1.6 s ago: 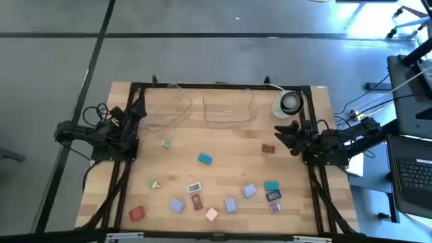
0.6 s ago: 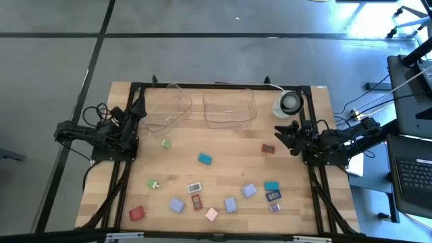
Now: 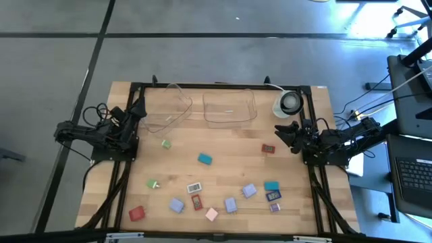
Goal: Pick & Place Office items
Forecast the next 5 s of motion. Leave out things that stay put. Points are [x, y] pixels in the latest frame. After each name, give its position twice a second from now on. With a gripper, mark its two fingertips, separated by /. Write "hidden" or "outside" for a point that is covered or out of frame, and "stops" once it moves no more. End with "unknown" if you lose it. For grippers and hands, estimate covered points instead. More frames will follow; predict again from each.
teal eraser: [205, 159] [205, 159] [205, 159] [205, 159] [205, 159] [205, 159] [205, 159] [205, 159] [205, 160] [206, 161] [221, 144]
robot's left gripper: [139, 99]/[144, 97] [139, 99]/[144, 97] [139, 99]/[144, 97] [150, 99]/[151, 101] [152, 95]/[153, 104] [184, 108]/[190, 120] [200, 144]/[198, 156] [208, 154]/[205, 165] [206, 156]/[203, 167] [208, 158]/[207, 164] [223, 140]/[223, 147]
robot's right gripper: [275, 131]/[275, 126] [275, 131]/[275, 126] [275, 131]/[275, 126] [278, 124]/[279, 120] [280, 120]/[282, 117] stops

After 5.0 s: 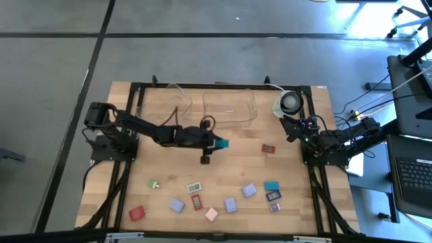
teal eraser: [221, 144] [221, 128] [220, 113] [219, 97] [199, 98] [180, 99] hidden hidden [162, 118] [162, 118] hidden
robot's left gripper: [223, 140]/[223, 147] [224, 100]/[227, 107] [221, 96]/[223, 103] [220, 96]/[222, 103] [206, 88]/[211, 93] [177, 100]/[183, 103] [163, 112]/[170, 111] [158, 116]/[165, 116] [158, 116]/[166, 115] [180, 99]/[187, 102] [195, 146]/[193, 154]

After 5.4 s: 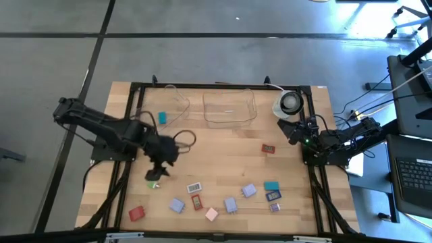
green and white charger plug: [153, 184] [153, 184] hidden hidden hidden [164, 182] [196, 143] [209, 118] [210, 102] [230, 100] [233, 99]
robot's left gripper: [172, 166]/[168, 176] [156, 173]/[151, 183] [153, 179]/[149, 188] [155, 178]/[151, 186] [159, 182]/[155, 190] [166, 179]/[164, 186] [197, 141]/[199, 148] [209, 105]/[212, 113] [208, 96]/[212, 104] [229, 96]/[233, 101] [235, 98]/[239, 102]

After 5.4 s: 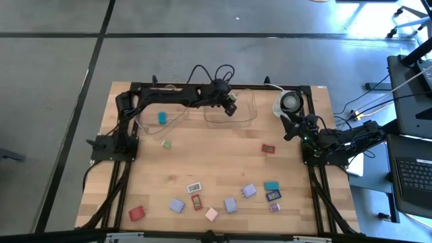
green and white charger plug: [231, 97] [229, 102] [227, 105] [224, 108] [222, 111] stops
robot's left gripper: [230, 98]/[234, 102] [228, 101]/[232, 105] [225, 104]/[228, 109] [224, 106]/[229, 112] [217, 109]/[219, 118] [188, 133]/[187, 142] [173, 143]/[170, 150] [170, 141]/[166, 148] [170, 142]/[165, 150] [170, 142]/[167, 147] [209, 134]/[206, 139]

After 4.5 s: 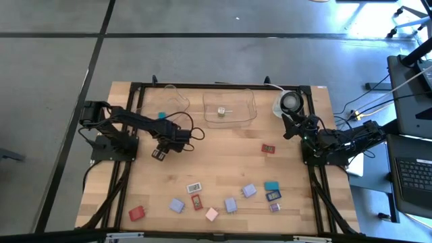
green and white charger plug: hidden hidden [234, 97] [235, 99] [235, 101] [233, 102] [220, 98] hidden hidden hidden hidden
robot's left gripper: [170, 142]/[167, 147] [209, 134]/[206, 139] [237, 94]/[239, 101] [239, 97]/[241, 104] [239, 98]/[241, 105] [237, 99]/[239, 105] [217, 95]/[221, 100] [220, 103]/[223, 107] [219, 106]/[223, 110] stops

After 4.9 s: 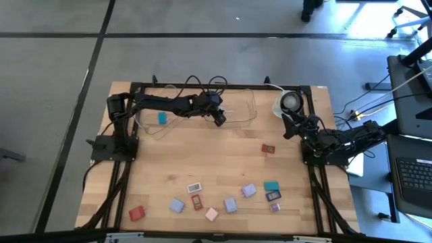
robot's left gripper: [219, 106]/[224, 111] [225, 105]/[229, 112] [203, 145]/[206, 152] [160, 183]/[165, 191] [144, 197]/[149, 206] [137, 204]/[142, 214] [135, 203]/[140, 216] [137, 206]/[139, 220] [147, 207]/[148, 217] [194, 164]/[197, 174] [233, 125]/[236, 136]

